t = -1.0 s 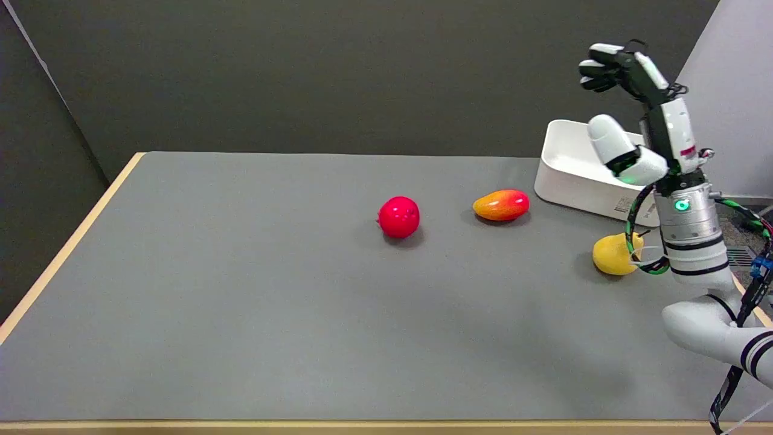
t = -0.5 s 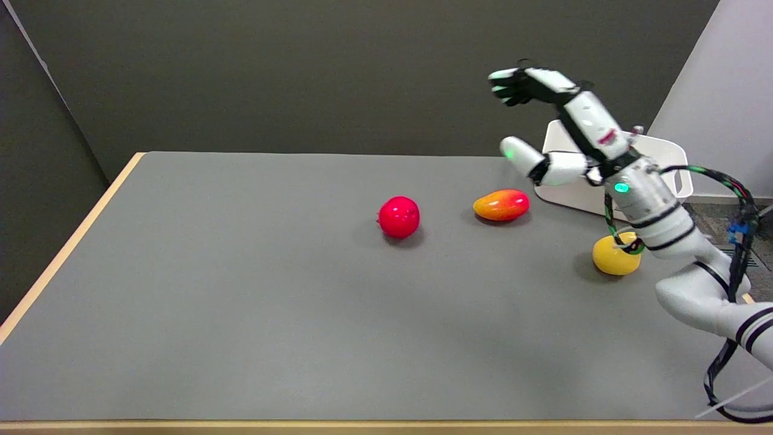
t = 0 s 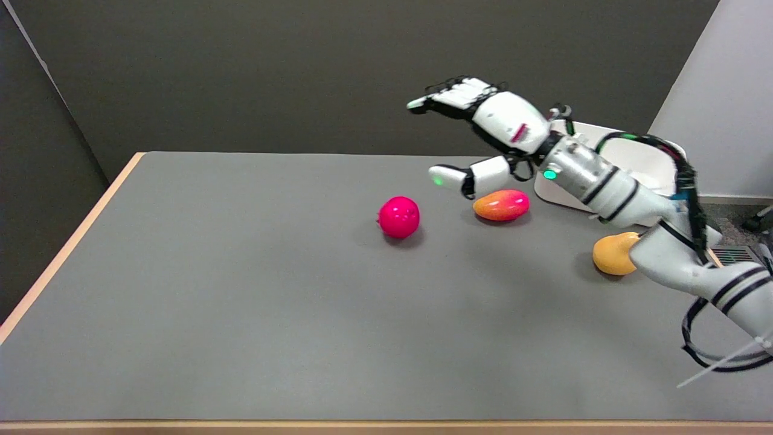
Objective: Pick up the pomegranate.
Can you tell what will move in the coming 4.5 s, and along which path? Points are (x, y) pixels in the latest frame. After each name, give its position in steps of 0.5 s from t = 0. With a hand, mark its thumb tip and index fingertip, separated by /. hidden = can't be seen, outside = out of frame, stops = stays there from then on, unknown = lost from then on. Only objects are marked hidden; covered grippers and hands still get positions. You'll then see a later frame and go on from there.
red pomegranate: (399, 216) (399, 216) (399, 216) (399, 216) (399, 216) (401, 221) (403, 226) (404, 225) (408, 184) (419, 139)
white five-fingered robot hand: (432, 174)/(409, 105) (409, 193)/(390, 129) (386, 212)/(370, 153) (382, 227)/(367, 174) (383, 237)/(368, 188) (384, 245)/(374, 200) (387, 253)/(382, 211) (385, 252)/(385, 212) (386, 210)/(387, 168) (394, 167)/(397, 122)

